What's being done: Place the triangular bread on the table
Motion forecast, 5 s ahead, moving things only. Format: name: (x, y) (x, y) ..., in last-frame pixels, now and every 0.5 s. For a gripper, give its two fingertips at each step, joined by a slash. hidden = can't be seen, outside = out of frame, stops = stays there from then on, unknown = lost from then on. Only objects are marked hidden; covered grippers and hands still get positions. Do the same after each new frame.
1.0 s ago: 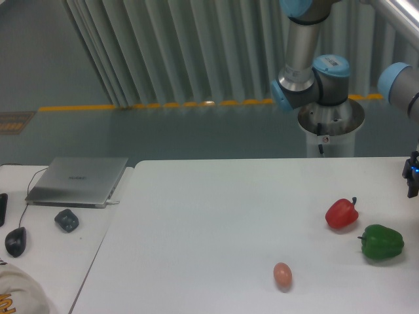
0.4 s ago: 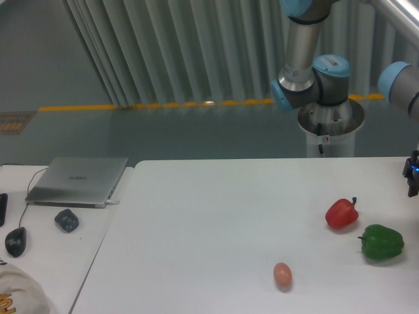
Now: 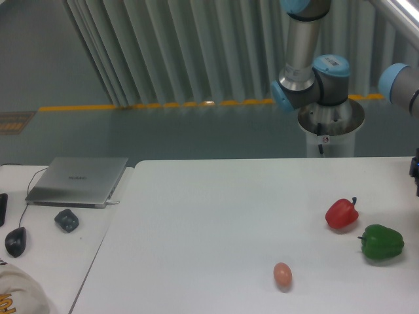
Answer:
gripper: outside outside outside outside outside outside outside outside outside outside (416, 172)/(413, 170)

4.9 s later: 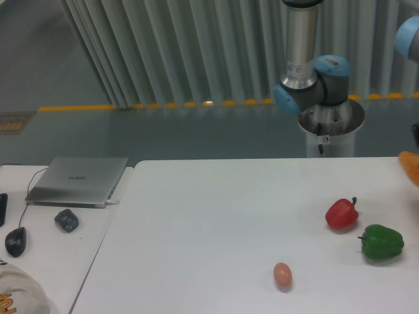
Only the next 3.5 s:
orange triangular bread: (412, 167) (408, 200) stops
gripper: outside outside/(396, 165) outside/(398, 171) outside/(405, 171) outside outside outside outside

